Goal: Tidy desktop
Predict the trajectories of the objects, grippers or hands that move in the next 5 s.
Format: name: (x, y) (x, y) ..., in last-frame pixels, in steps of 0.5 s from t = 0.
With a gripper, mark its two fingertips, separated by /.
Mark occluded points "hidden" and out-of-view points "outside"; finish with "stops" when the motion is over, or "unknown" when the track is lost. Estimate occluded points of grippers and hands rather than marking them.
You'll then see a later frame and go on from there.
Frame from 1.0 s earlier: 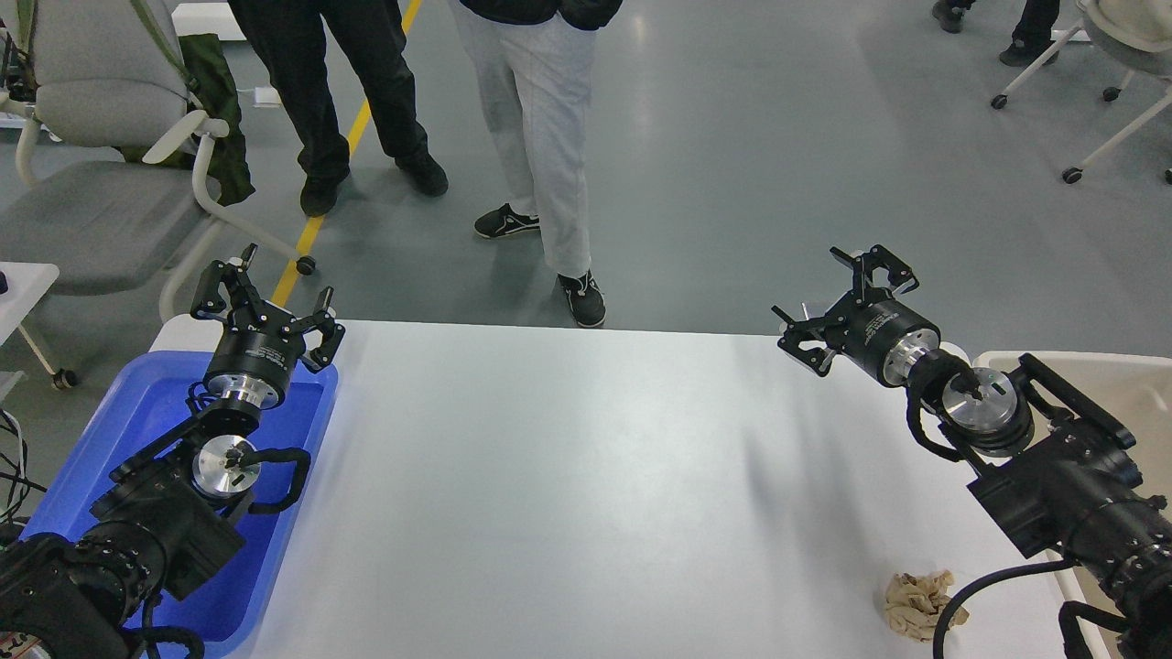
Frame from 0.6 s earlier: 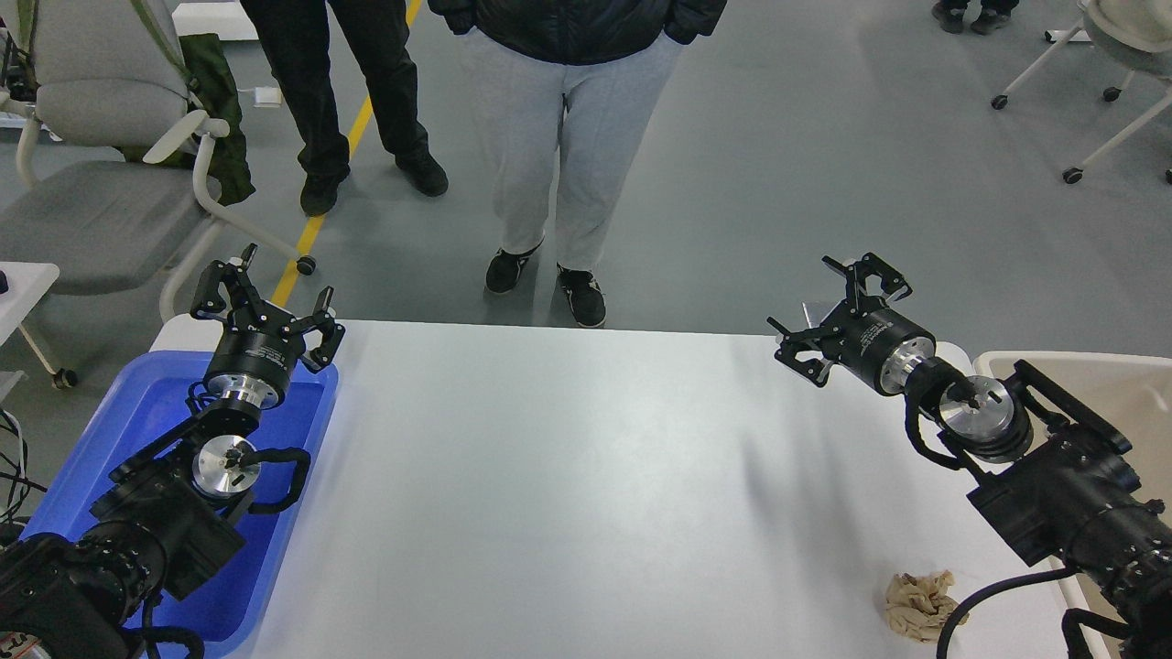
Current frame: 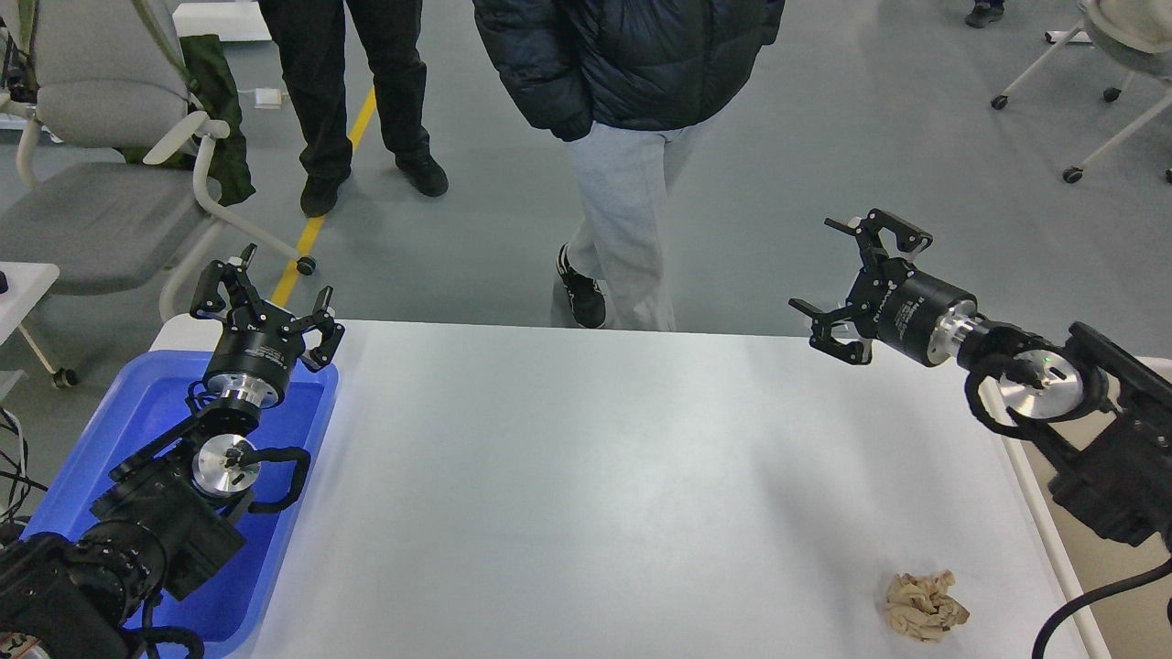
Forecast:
crumpled brown paper ball: (925, 606) (925, 606) (925, 606) (925, 606) (925, 606) (925, 606) (921, 606) (927, 603) (954, 595) hidden hidden
robot's right gripper: (834, 218)/(799, 289) (861, 288)/(885, 350) (922, 441)/(990, 454) (924, 542)/(993, 539) (890, 570)/(956, 566) (871, 585)/(936, 583) (867, 581)/(905, 581) (896, 583)/(896, 583) (934, 550)/(934, 550) (1031, 435)/(1031, 435) (1166, 346)/(1166, 346)

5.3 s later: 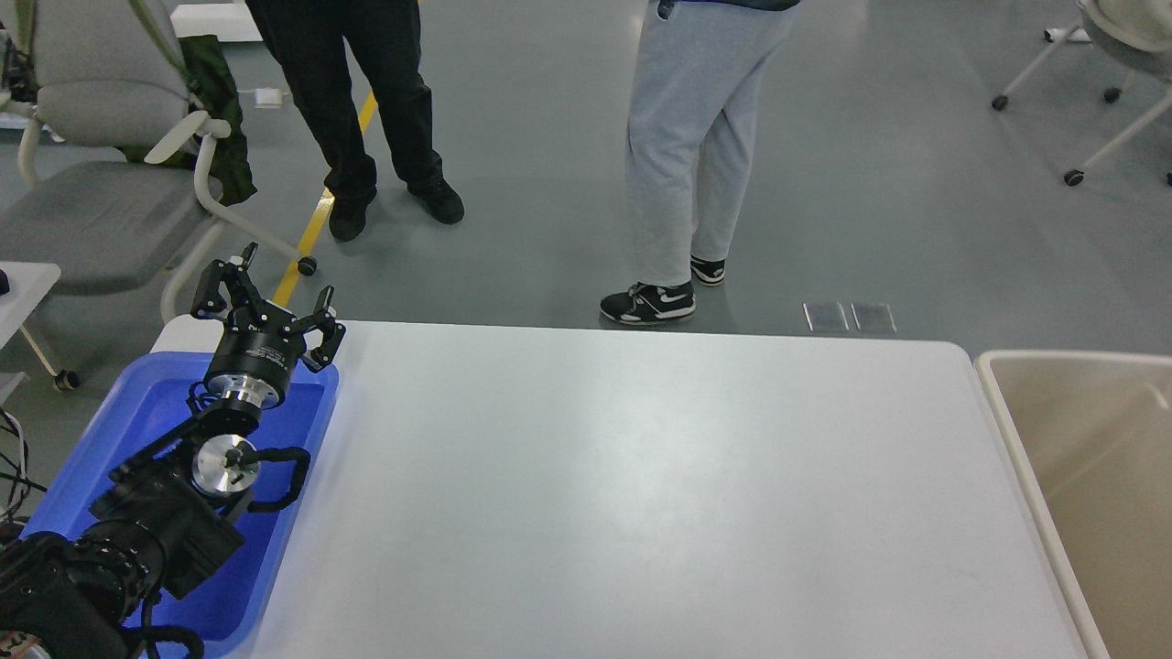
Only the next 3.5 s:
crumpled brown paper ball: hidden (1170, 454) (1167, 490) (1139, 505) hidden hidden hidden hidden
robot's right gripper: outside outside outside outside outside (1160, 310)/(1099, 368) (1022, 202)/(946, 246) unknown

